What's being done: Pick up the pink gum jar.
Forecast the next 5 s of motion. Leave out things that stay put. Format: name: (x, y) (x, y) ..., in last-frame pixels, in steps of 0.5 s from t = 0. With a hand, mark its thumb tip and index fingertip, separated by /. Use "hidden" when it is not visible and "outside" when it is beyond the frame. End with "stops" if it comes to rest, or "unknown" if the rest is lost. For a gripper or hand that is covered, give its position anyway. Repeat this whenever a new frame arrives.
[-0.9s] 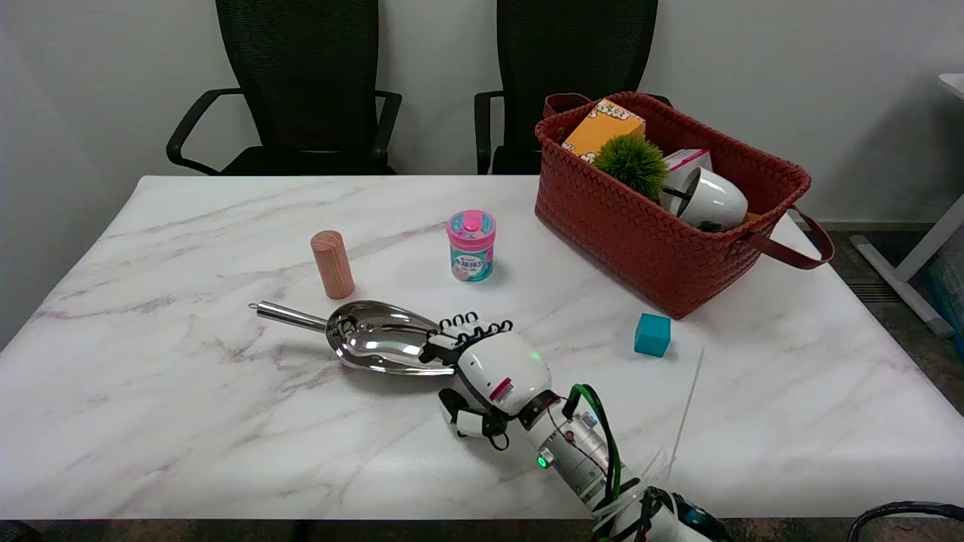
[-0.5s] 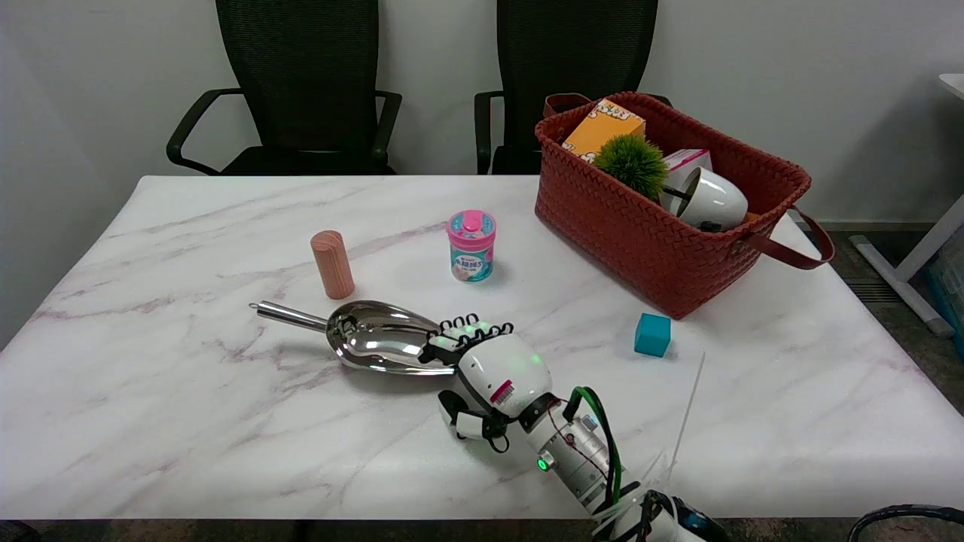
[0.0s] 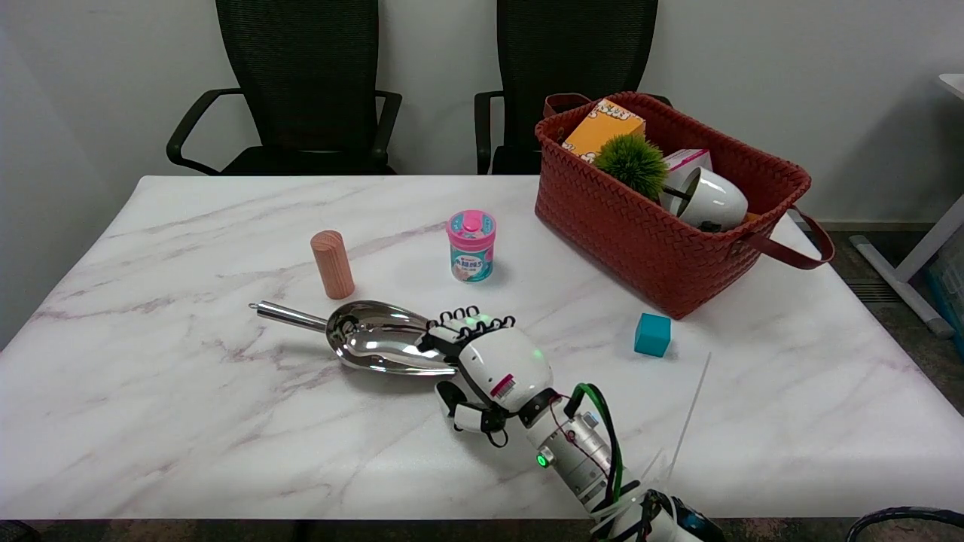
white five-fingered robot hand: (440, 385)/(420, 348) (446, 367)/(423, 327) (453, 346)/(437, 301) (461, 324)/(463, 260) (456, 303)/(495, 214) (458, 272)/(517, 180) (465, 241)/(532, 166) (457, 227)/(525, 164) (447, 231)/(515, 163) stops

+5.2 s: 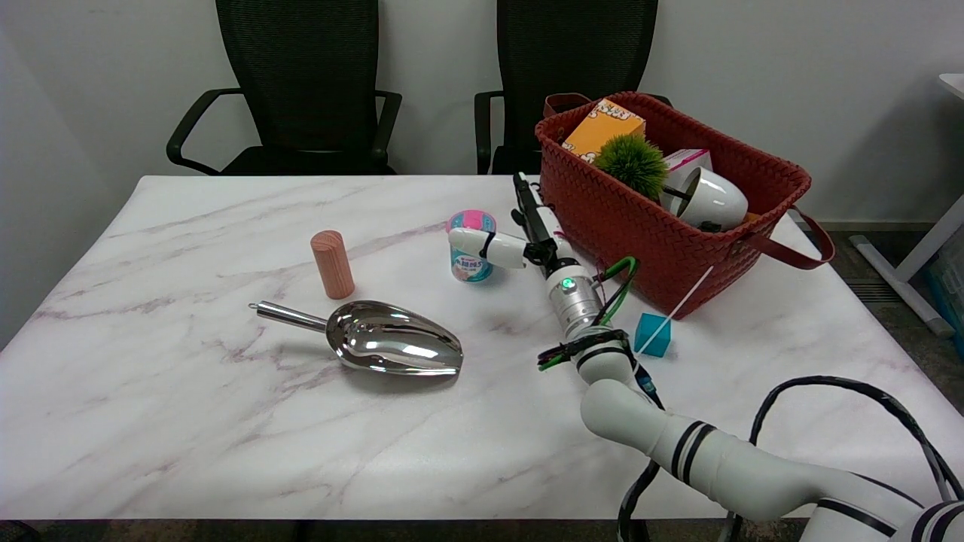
pink gum jar: (471, 245) (471, 245) (471, 245) (471, 245) (471, 245) (471, 245) (470, 246) (468, 247) (465, 248) (463, 250) (464, 222)
white five-fingered robot hand: (449, 235)/(515, 175) (443, 236)/(509, 181) (437, 238)/(503, 188) (437, 243)/(501, 194) (434, 242)/(497, 198) (430, 239)/(493, 200) (428, 241)/(490, 199) (429, 250)/(487, 201) (429, 246)/(482, 209) (429, 239)/(477, 218) (428, 213)/(475, 193)

